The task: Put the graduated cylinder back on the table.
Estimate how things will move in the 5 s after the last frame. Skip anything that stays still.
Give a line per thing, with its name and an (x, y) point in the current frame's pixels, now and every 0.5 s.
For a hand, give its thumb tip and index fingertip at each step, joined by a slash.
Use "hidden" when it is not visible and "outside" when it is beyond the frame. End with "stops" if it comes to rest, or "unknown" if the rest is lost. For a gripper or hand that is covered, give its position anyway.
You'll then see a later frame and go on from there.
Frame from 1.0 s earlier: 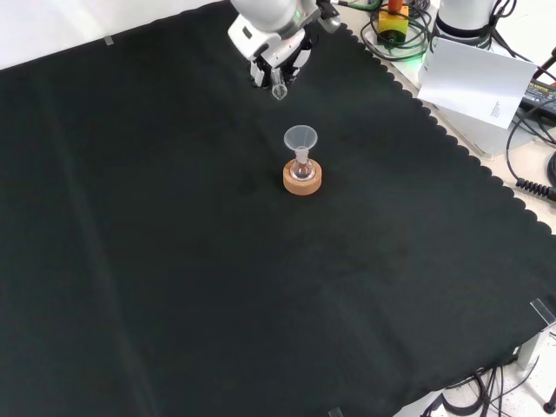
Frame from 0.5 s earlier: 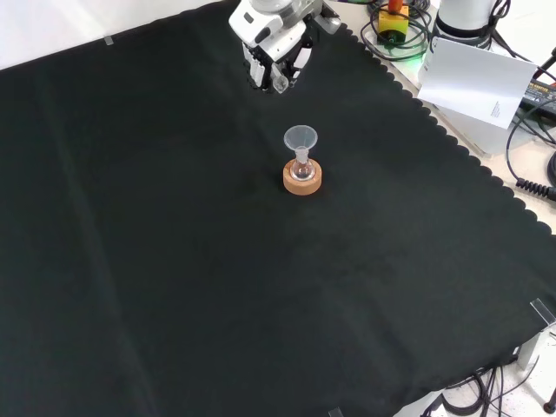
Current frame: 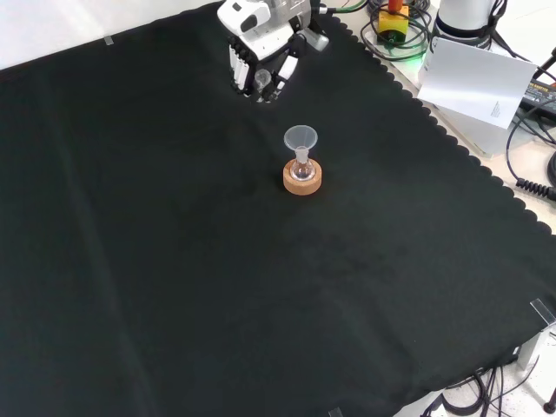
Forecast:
clear glass graduated cylinder: (264, 82) (241, 97) (230, 111) (230, 118) (229, 125) stops
white and black robot hand: (268, 96)/(254, 94) (247, 112)/(233, 108) (238, 124)/(222, 122) (237, 131)/(222, 129) (236, 137)/(222, 137) (236, 142)/(222, 140) (235, 142)/(218, 141) (236, 142)/(206, 142) (235, 133)/(185, 127) (231, 109)/(175, 97) (234, 71)/(174, 54)

